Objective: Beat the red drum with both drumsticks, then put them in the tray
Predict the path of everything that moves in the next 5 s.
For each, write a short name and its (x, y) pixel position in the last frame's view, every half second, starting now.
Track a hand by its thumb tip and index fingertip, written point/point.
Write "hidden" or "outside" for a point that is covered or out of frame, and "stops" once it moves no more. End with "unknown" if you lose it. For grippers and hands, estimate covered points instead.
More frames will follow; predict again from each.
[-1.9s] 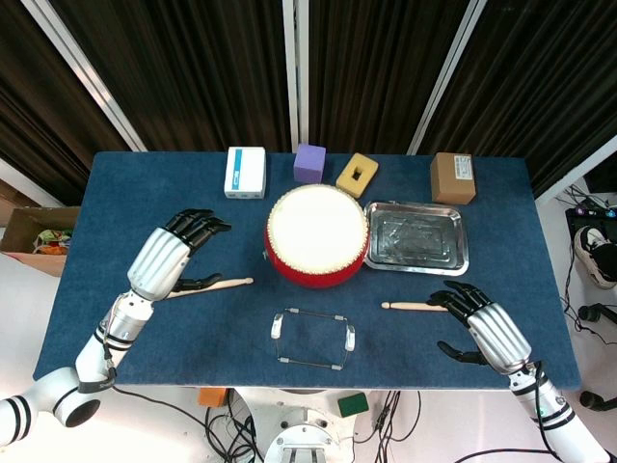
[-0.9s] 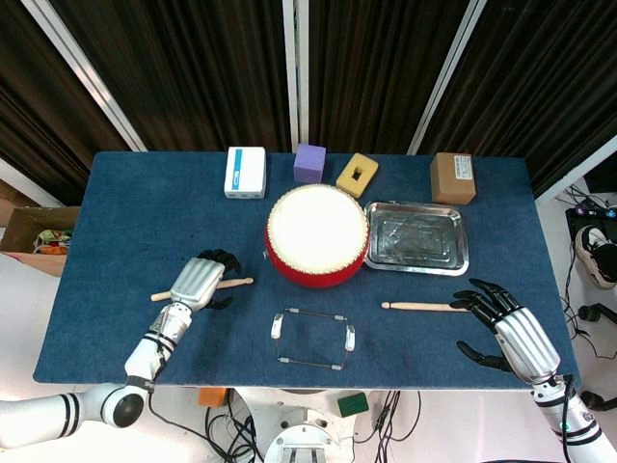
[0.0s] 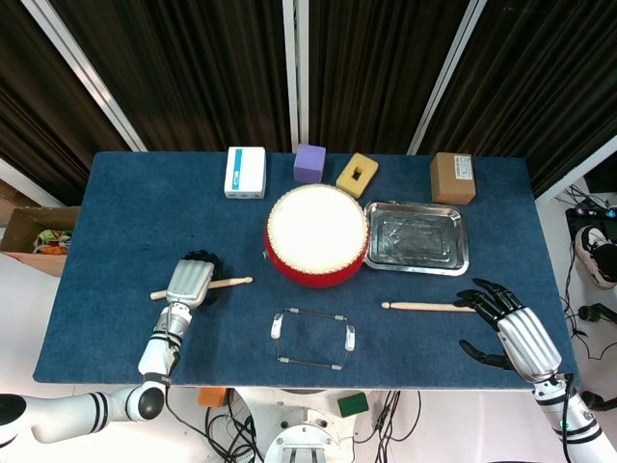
wooden drumstick: (201, 287) (201, 285) (190, 277) (174, 266) (173, 267) (160, 276) (154, 287) (155, 288) (158, 287) (168, 293) (175, 292)
left hand: (215, 292)/(219, 277) (213, 289)/(217, 278) (194, 285)/(202, 273) (166, 263)/(183, 260) (172, 264)/(192, 268) (170, 274)/(178, 291) (190, 292)/(182, 300) (198, 299)/(180, 303) (188, 294)/(175, 301) (183, 301)/(175, 299) (181, 300)/(178, 291)
right hand: (459, 341)/(453, 304) (461, 341)/(454, 303) (458, 343)/(452, 304) (459, 343)/(454, 305) (460, 342)/(455, 304) (465, 337)/(460, 299) (466, 337)/(462, 299) (468, 338)/(466, 299) (470, 338)/(467, 299) (460, 338)/(452, 303) (429, 324)/(421, 297)

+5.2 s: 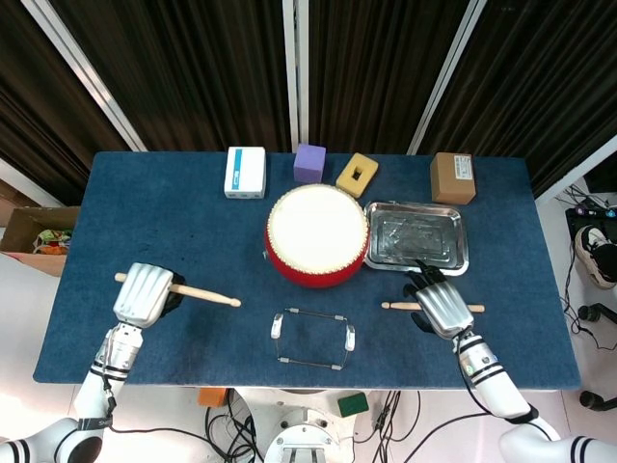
wooden drumstick: (434, 307) (434, 307) (433, 306) (430, 304) (424, 297) (419, 289) (418, 291) (414, 297) (414, 308) (403, 308) (393, 316)
right hand: (413, 314)/(405, 292) (409, 314)/(399, 291) (408, 312)/(401, 293) (409, 309)/(408, 296) (427, 293)/(420, 277) (431, 279)/(411, 267) (419, 285)/(399, 274) (400, 313)/(388, 296) (378, 334)/(382, 322) (372, 321)/(385, 319) (384, 326)/(388, 315)

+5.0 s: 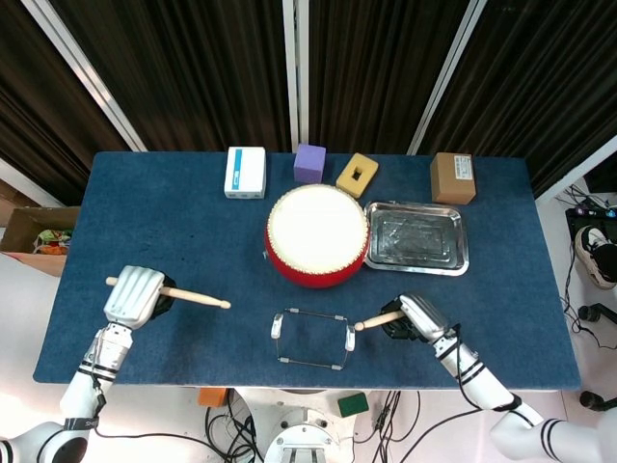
wooden drumstick: (168, 292) (202, 263) (238, 238) (252, 226) (248, 219) (247, 220) (245, 217) (247, 221) (243, 218) stops
wooden drumstick: (393, 316) (428, 270) (410, 227) (402, 217) (394, 207) (393, 206) (392, 209) (391, 208) (391, 212) (389, 208) (386, 208)
left hand: (174, 298)/(170, 288) (206, 269)/(203, 259) (239, 246)/(236, 235) (247, 236)/(247, 225) (246, 229)/(243, 217) (243, 230)/(242, 218) (243, 226)/(241, 215) (244, 230)/(243, 219) (241, 228)/(240, 216) stops
right hand: (384, 326)/(388, 315) (421, 280)/(422, 267) (408, 240)/(407, 225) (400, 229)/(398, 215) (393, 220)/(391, 205) (393, 219)/(390, 205) (391, 222)/(389, 208) (390, 221)/(389, 207) (391, 224)/(389, 210) (389, 220)/(387, 206) (385, 221)/(384, 206)

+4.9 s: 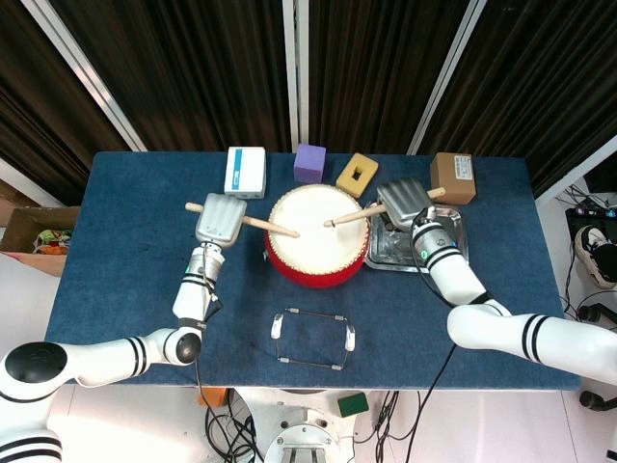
wooden drumstick: (242, 220) (238, 214) (207, 216) (205, 219) (211, 221) (229, 221) (251, 221) (266, 221) (271, 221) stops
wooden drumstick: (386, 207) (388, 212) (448, 218) (430, 230) (419, 240) (416, 246) (417, 239) stops
left hand: (239, 230)/(238, 218) (236, 224)/(234, 212) (212, 224)/(209, 211) (209, 227)/(206, 214) (215, 229)/(211, 216) (231, 230)/(228, 217) (251, 230)/(249, 217) (265, 231)/(263, 218) (269, 231)/(268, 218) stops
right hand: (385, 220)/(384, 205) (386, 224)/(385, 210) (443, 227)/(445, 213) (427, 238)/(429, 224) (421, 246)/(417, 219) (416, 252)/(407, 203) (380, 249)/(371, 201) (333, 242)/(325, 209) (318, 236)/(314, 214) (311, 236)/(308, 219) (307, 236)/(305, 220)

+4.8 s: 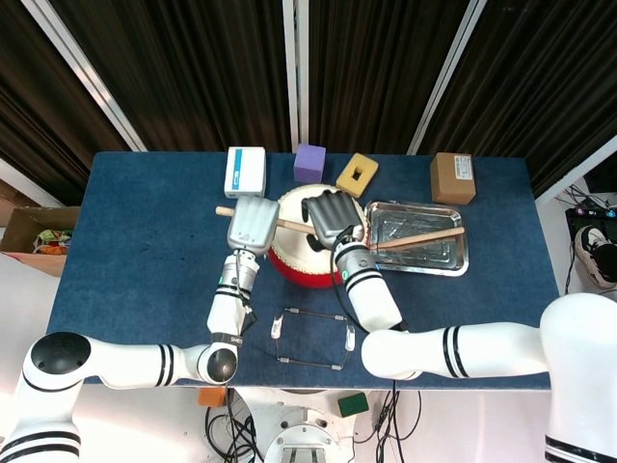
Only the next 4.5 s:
wooden drumstick: (276, 223) (276, 222) (277, 222) (288, 223) (330, 222) (409, 238) (440, 253) (420, 253) (415, 251) (415, 251)
left hand: (273, 232)/(272, 219) (273, 232)/(273, 218) (275, 233)/(281, 204) (271, 236)/(281, 188) (242, 231)/(246, 178) (197, 232)/(192, 180) (178, 237)/(168, 184) (162, 240)/(149, 187) (125, 260)/(114, 207) (100, 275)/(91, 222)
right hand: (308, 236)/(306, 220) (306, 235)/(304, 221) (306, 235)/(305, 221) (315, 235)/(313, 222) (358, 236)/(356, 221) (439, 253)/(438, 237) (468, 264)/(463, 247) (441, 261)/(431, 232) (471, 261)/(467, 214) (499, 261)/(501, 204)

